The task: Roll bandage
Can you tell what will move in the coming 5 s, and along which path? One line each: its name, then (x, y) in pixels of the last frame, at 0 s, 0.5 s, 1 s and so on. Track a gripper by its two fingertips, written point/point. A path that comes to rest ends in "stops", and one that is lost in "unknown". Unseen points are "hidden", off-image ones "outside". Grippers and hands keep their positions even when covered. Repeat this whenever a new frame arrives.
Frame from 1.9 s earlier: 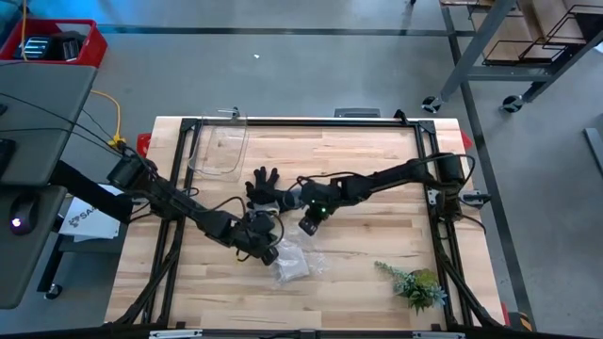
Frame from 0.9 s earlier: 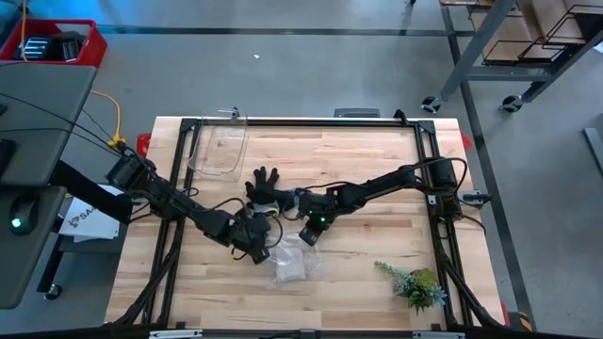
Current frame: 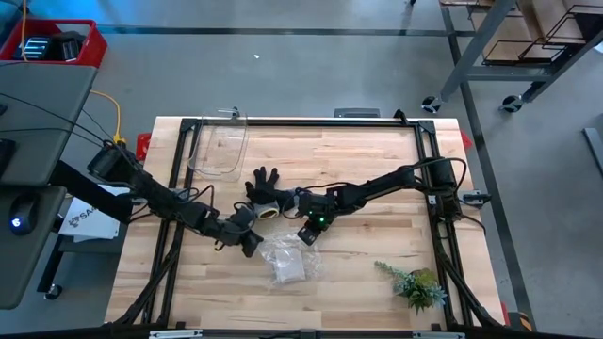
white bandage in clear plastic bag: (289, 259) (290, 259) (292, 259) (293, 258) (294, 255) (293, 254) (293, 255) (294, 255) (295, 254) (301, 250) (300, 224)
robot's left gripper: (263, 240)/(263, 240) (258, 241)/(258, 241) (257, 242)/(257, 242) (258, 243)/(258, 243) (258, 243)/(258, 243) (258, 243)/(258, 243) (259, 243)/(259, 243) (260, 242)/(260, 242) (261, 241)/(261, 241) (265, 240)/(265, 240) (275, 207)/(276, 212)
robot's right gripper: (308, 235)/(308, 235) (313, 235)/(313, 235) (315, 233)/(315, 233) (302, 230)/(302, 230) (318, 218)/(318, 218) (314, 220)/(315, 220) (309, 220)/(316, 221) (304, 226)/(313, 225) (302, 226)/(303, 226) (308, 219)/(308, 219) (306, 203)/(306, 203)

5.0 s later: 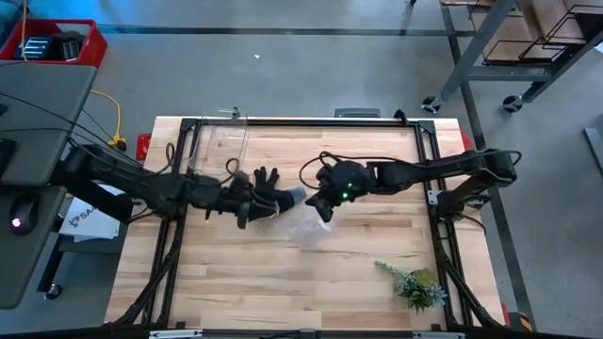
white bandage in clear plastic bag: (300, 224) (291, 209) (292, 211) (291, 208) (292, 207) (292, 213) (293, 218) (294, 223) (298, 224) stops
robot's left gripper: (275, 207)/(276, 212) (286, 189)/(289, 198) (291, 193)/(294, 203) (294, 198)/(296, 208) (292, 205)/(292, 205) (290, 206)/(290, 206) (282, 225)/(282, 225) (278, 230)/(278, 230) (279, 227)/(279, 227) (282, 219)/(282, 220) (282, 217)/(282, 217)
robot's right gripper: (306, 203)/(306, 203) (299, 199)/(299, 199) (300, 196)/(300, 196) (300, 196)/(300, 196) (299, 194)/(299, 194) (315, 190)/(316, 177) (313, 216)/(310, 202) (304, 217)/(301, 203) (303, 216)/(299, 204) (305, 223)/(300, 213) (300, 216)/(300, 214)

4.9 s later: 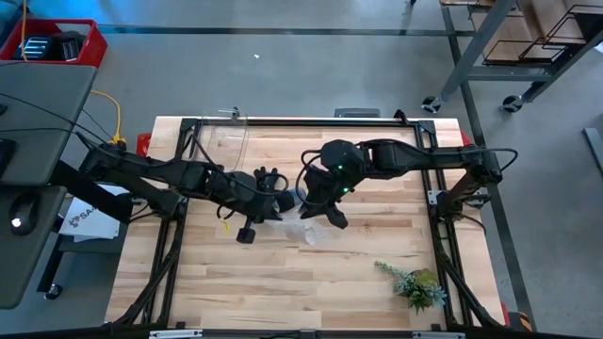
white bandage in clear plastic bag: (301, 225) (299, 217) (297, 209) (297, 205) (300, 207) (299, 208) (299, 208) (301, 202) stops
robot's left gripper: (282, 218)/(282, 218) (281, 214)/(281, 218) (282, 208)/(281, 220) (293, 183)/(292, 199) (302, 189)/(301, 204) (300, 196)/(300, 197) (292, 198)/(292, 198) (298, 191)/(298, 191) (301, 182)/(301, 182) stops
robot's right gripper: (302, 217)/(300, 213) (301, 209)/(301, 209) (301, 196)/(301, 196) (300, 195)/(300, 195) (301, 195)/(301, 195) (301, 195)/(301, 195) (307, 190)/(307, 190) (309, 183)/(309, 179) (305, 190)/(306, 175) (300, 187)/(300, 180) (302, 183)/(302, 180)

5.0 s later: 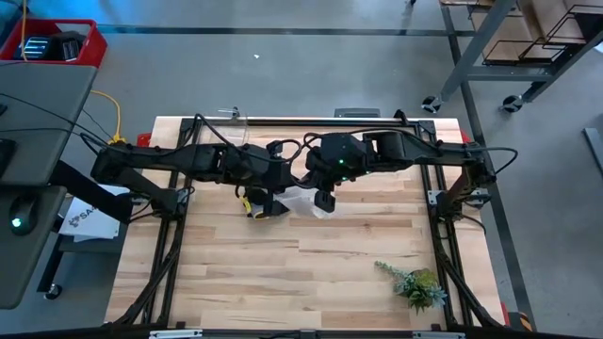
robot's left gripper: (301, 182)/(301, 182) (300, 184)/(300, 184) (296, 186)/(296, 186) (295, 183)/(295, 187) (286, 173)/(287, 178) (284, 178)/(284, 188) (286, 173)/(286, 188) (288, 181)/(287, 195) (287, 184)/(287, 185) (286, 183)/(286, 183) (288, 180)/(288, 191)

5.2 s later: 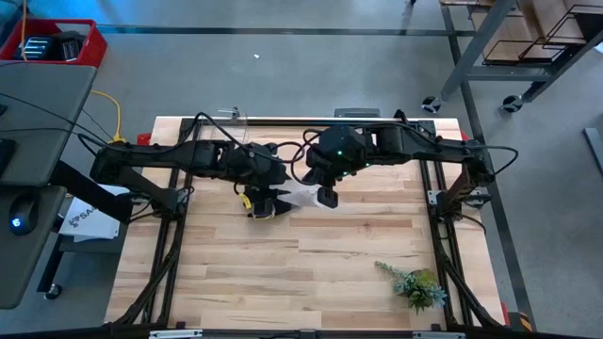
white bandage in clear plastic bag: (301, 194) (302, 196) (302, 197) (302, 195) (304, 189) (312, 186) (317, 185) (318, 185) (315, 183) (305, 181) (290, 187)
robot's left gripper: (290, 178)/(290, 191) (290, 176)/(290, 184) (290, 178)/(290, 180) (290, 180)/(290, 180) (289, 169)/(289, 169) (298, 166)/(298, 166) (301, 163)/(301, 163) (301, 166)/(301, 166) (300, 163)/(300, 163) (294, 166)/(294, 166) (284, 168)/(284, 168)
robot's right gripper: (303, 180)/(303, 180) (303, 181)/(303, 181) (303, 181)/(303, 181) (303, 179)/(303, 179) (302, 172)/(304, 160) (300, 171)/(303, 157) (301, 166)/(303, 159) (300, 164)/(302, 159) (301, 161)/(301, 161) (303, 159)/(303, 159) (305, 157)/(305, 157)

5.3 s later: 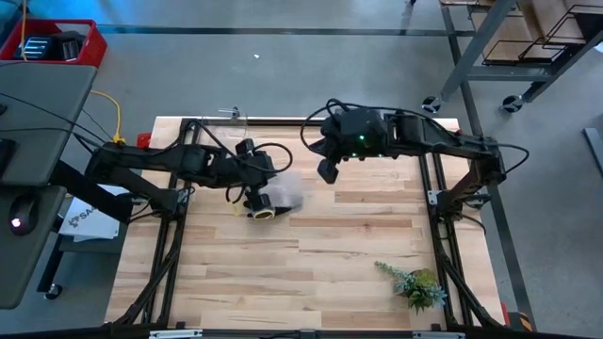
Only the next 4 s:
white bandage in clear plastic bag: (280, 191) (285, 190) (291, 188) (296, 186) (303, 183) (305, 181) (303, 180) (298, 179) (299, 162)
robot's left gripper: (275, 173)/(275, 173) (281, 168)/(281, 168) (285, 167)/(285, 167) (292, 167)/(292, 167) (298, 166)/(298, 166) (299, 165)/(299, 165) (285, 158)/(287, 165) (248, 173)/(253, 183) (249, 161)/(255, 174)
robot's right gripper: (309, 150)/(309, 150) (309, 160)/(310, 156) (304, 167)/(306, 152) (301, 170)/(303, 155) (301, 164)/(303, 157) (303, 163)/(303, 163) (303, 161)/(303, 161) (302, 161)/(302, 161) (307, 144)/(307, 144)

